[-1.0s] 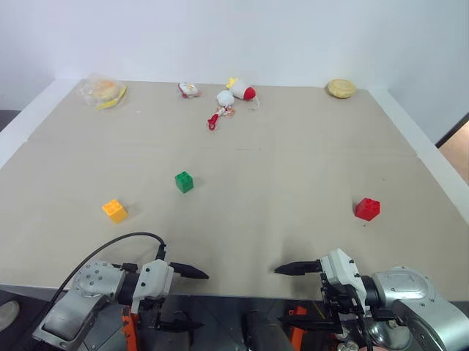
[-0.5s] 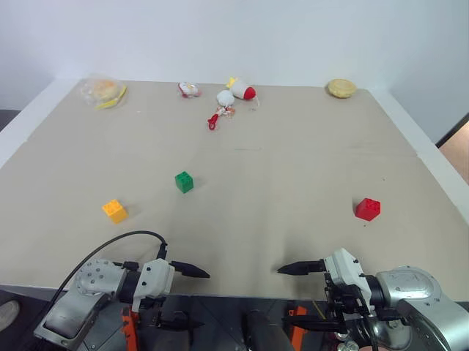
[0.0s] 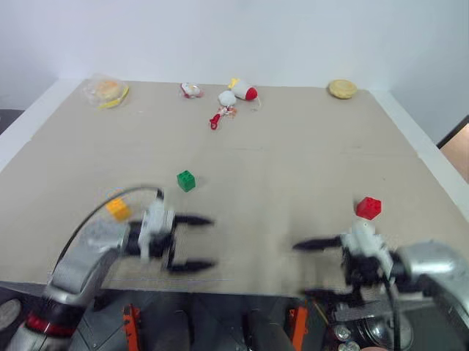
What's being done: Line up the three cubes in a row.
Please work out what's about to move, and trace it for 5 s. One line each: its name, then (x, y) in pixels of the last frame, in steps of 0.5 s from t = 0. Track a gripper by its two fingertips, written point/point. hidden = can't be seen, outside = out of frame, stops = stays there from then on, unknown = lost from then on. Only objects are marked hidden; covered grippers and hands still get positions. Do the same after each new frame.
red cube block: (368, 209) (368, 209) (368, 209) (357, 211) (325, 219) (306, 227) (303, 231) stops
green cube block: (185, 182) (185, 182) (185, 182) (185, 182) hidden hidden hidden (185, 182) (185, 182) (183, 181) (222, 203)
left gripper: (215, 222)/(218, 264) (277, 178)/(292, 215) (292, 170)/(311, 206) (283, 171)/(301, 207) (254, 179)/(266, 213) (236, 183)/(245, 216) (232, 178)/(245, 209) (178, 160)/(199, 179) (185, 169)/(202, 186) (186, 176)/(197, 184) (234, 199)/(238, 213)
right gripper: (292, 247)/(299, 292) (363, 182)/(355, 210) (369, 197)/(362, 220) (353, 202)/(346, 221) (321, 209)/(318, 229) (299, 214)/(300, 238) (289, 207)/(295, 241) (256, 160)/(253, 195) (250, 158)/(245, 192) (253, 157)/(248, 191) (278, 172)/(274, 208)

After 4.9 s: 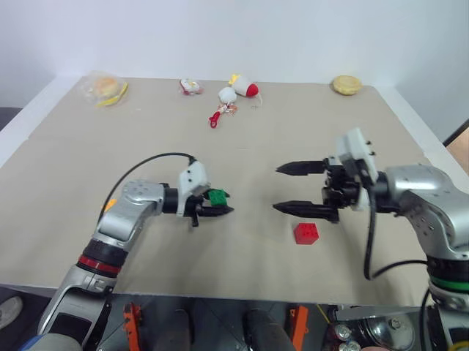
green cube block: (218, 200) (238, 215) (256, 229) stops
yellow cube block: (115, 211) (115, 211) (115, 211) (115, 211) (110, 211) (106, 211) (104, 212) (102, 211) (132, 205) (188, 222) (207, 227)
left gripper: (230, 195)/(234, 209) (250, 212)/(254, 227) (267, 227)/(270, 241) (268, 216)/(274, 244) (194, 194)/(207, 220) (122, 184)/(140, 204) (114, 193)/(132, 212) (110, 201)/(123, 216) (144, 200)/(151, 211) (200, 220)/(202, 233) (221, 225)/(220, 239)
right gripper: (276, 170)/(272, 205) (289, 183)/(285, 220) (299, 194)/(295, 231) (299, 190)/(295, 228) (261, 174)/(259, 213) (225, 161)/(225, 201) (224, 163)/(224, 203) (224, 165)/(223, 204) (242, 170)/(243, 211) (271, 175)/(268, 214) (281, 176)/(275, 215)

